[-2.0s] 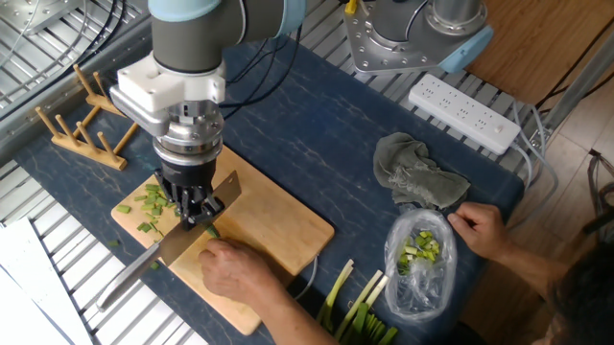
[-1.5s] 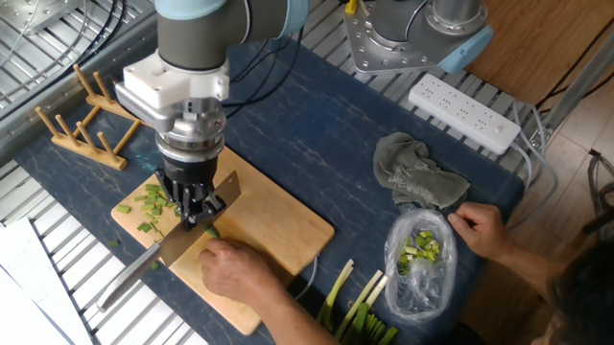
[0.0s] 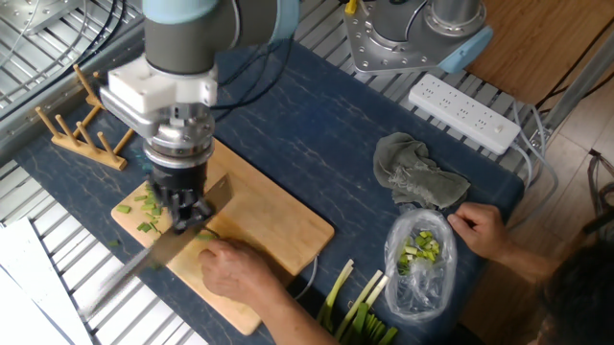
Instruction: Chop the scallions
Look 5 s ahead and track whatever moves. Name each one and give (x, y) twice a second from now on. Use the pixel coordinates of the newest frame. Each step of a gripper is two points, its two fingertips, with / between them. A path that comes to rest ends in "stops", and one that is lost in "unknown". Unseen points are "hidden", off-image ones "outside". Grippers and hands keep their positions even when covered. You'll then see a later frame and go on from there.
steel cleaver: (161, 244) (163, 241) (166, 237) (168, 234) (171, 231) (170, 232) (169, 236) (160, 243) (151, 250) stops
gripper: (178, 231)/(177, 231) (173, 225)/(172, 224) (177, 221)/(177, 221) (186, 219)/(185, 219) (186, 217)/(186, 217) (186, 218)/(185, 218) (183, 223)/(182, 223) (175, 226)/(174, 225) (167, 235)/(167, 234) stops

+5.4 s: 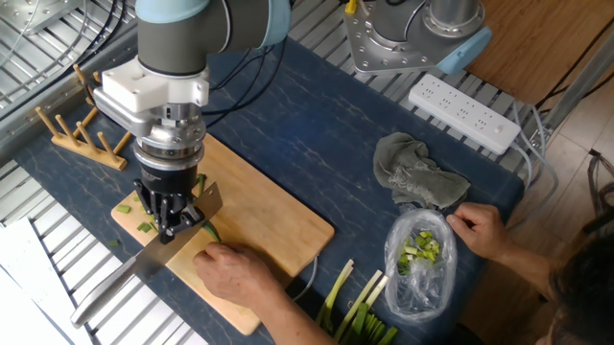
steel cleaver: (153, 252) (154, 250) (155, 248) (163, 240) (173, 232) (183, 223) (193, 211) (185, 202) (174, 199) (176, 207) (178, 216)
gripper: (169, 236)/(168, 235) (171, 232)/(171, 232) (176, 230)/(176, 229) (182, 224)/(181, 224) (189, 216)/(189, 215) (201, 204)/(201, 204) (205, 192)/(204, 191) (197, 179)/(196, 179) (185, 171)/(185, 171) (186, 179)/(186, 179) (191, 194)/(190, 194)

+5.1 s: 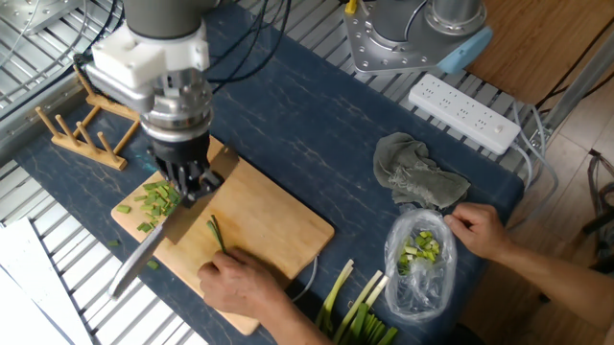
steel cleaver: (178, 218) (174, 231) (171, 243) (170, 250) (172, 249) (174, 248) (174, 248) (175, 247) (177, 245) (180, 241) (182, 239)
gripper: (191, 200)/(190, 200) (186, 219)/(186, 218) (185, 229)/(184, 229) (186, 237)/(185, 236) (188, 239)/(187, 238) (190, 234)/(189, 234) (190, 233)/(190, 233) (192, 233)/(191, 232) (194, 227)/(194, 227) (200, 221)/(200, 221) (206, 218)/(205, 218)

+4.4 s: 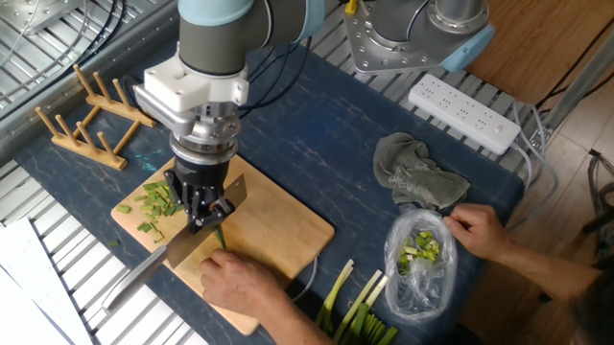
steel cleaver: (179, 241) (181, 240) (183, 239) (183, 240) (175, 245) (167, 254) (160, 262) (159, 264) (176, 243) (181, 237) (189, 229)
gripper: (199, 223)/(199, 222) (205, 219)/(204, 218) (209, 216)/(208, 216) (206, 221)/(205, 221) (192, 229)/(192, 228) (183, 240)/(182, 240) (176, 247)/(176, 246) (178, 246)/(177, 246) (190, 230)/(190, 229) (200, 218)/(199, 218) (208, 212)/(207, 211)

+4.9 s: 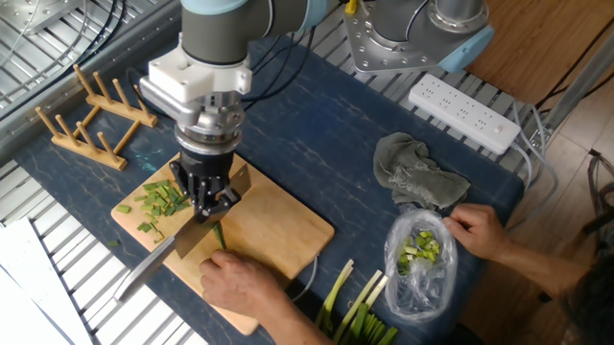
steel cleaver: (187, 231) (198, 221) (205, 213) (200, 207) (182, 203) (157, 213) (150, 224) (155, 236) (169, 236) (182, 235) (187, 231)
gripper: (205, 213)/(205, 213) (212, 205)/(212, 205) (222, 195)/(222, 195) (223, 189)/(223, 189) (199, 185)/(199, 184) (167, 190)/(167, 190) (159, 207)/(158, 207) (167, 220)/(166, 220) (176, 226)/(176, 225) (189, 224)/(189, 223) (202, 225)/(201, 224)

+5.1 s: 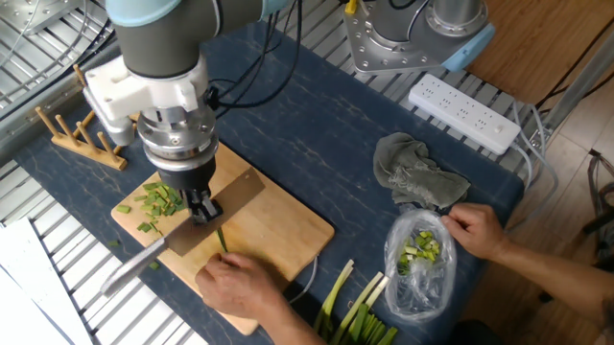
steel cleaver: (188, 230) (196, 218) (194, 218) (191, 220) (189, 225) (187, 229) (188, 231) (189, 233) (193, 231) (196, 230) (198, 229)
gripper: (200, 221)/(200, 221) (204, 210)/(204, 210) (207, 208)/(207, 207) (204, 210)/(203, 210) (203, 217)/(202, 216) (202, 222)/(201, 222) (202, 224)/(202, 224) (204, 225)/(204, 224) (208, 222)/(208, 222) (212, 219)/(211, 218) (216, 217)/(216, 217)

